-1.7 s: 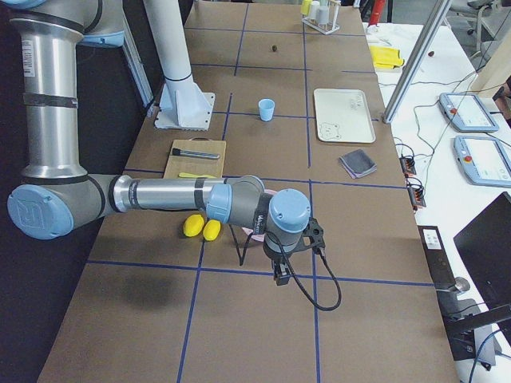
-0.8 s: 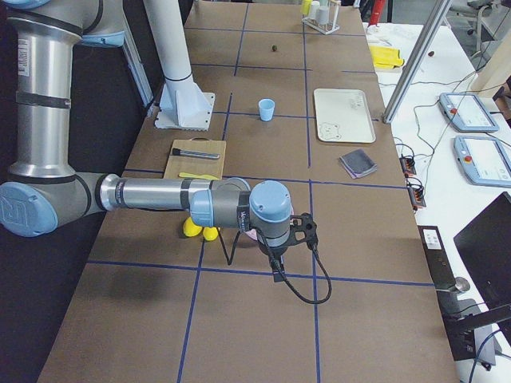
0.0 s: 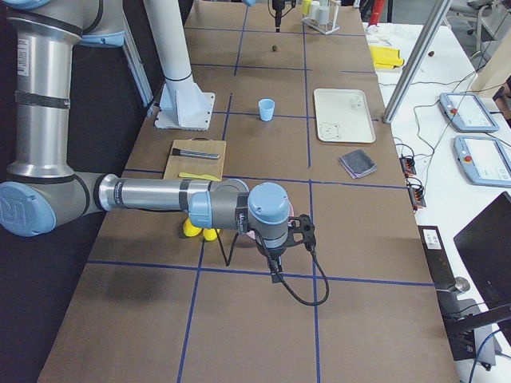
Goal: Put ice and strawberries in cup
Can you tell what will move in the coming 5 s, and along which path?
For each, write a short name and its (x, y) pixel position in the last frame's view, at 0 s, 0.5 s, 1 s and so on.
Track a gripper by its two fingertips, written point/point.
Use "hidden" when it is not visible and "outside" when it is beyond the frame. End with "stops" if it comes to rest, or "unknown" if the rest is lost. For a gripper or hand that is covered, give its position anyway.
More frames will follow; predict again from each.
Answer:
small dark strawberry: (275, 49) (275, 49) (275, 49) (275, 49) (275, 49) (275, 43) (276, 36) (278, 32) (281, 35) (282, 44) (278, 66)
robot's left gripper: (279, 26)/(278, 33) (277, 37)/(275, 45) (277, 40)/(275, 48) (276, 43)/(275, 51) (276, 46)/(275, 53) (276, 48)/(275, 51) (277, 42)/(277, 44) (278, 30)/(278, 33) (286, 30)/(285, 33) (282, 43)/(281, 47) (279, 64)/(279, 68)

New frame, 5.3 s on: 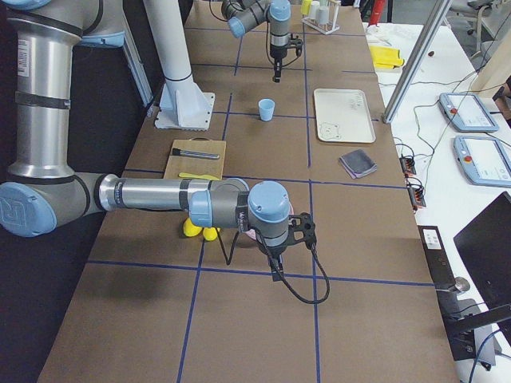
small dark strawberry: (276, 79) (269, 96) (268, 102) (267, 106) stops
robot's left gripper: (278, 78)/(277, 82) (271, 96)/(271, 100) (269, 97)/(269, 103) (273, 85)/(273, 97) (285, 47)/(282, 57) (294, 17)/(290, 26) outside/(284, 3) outside stops

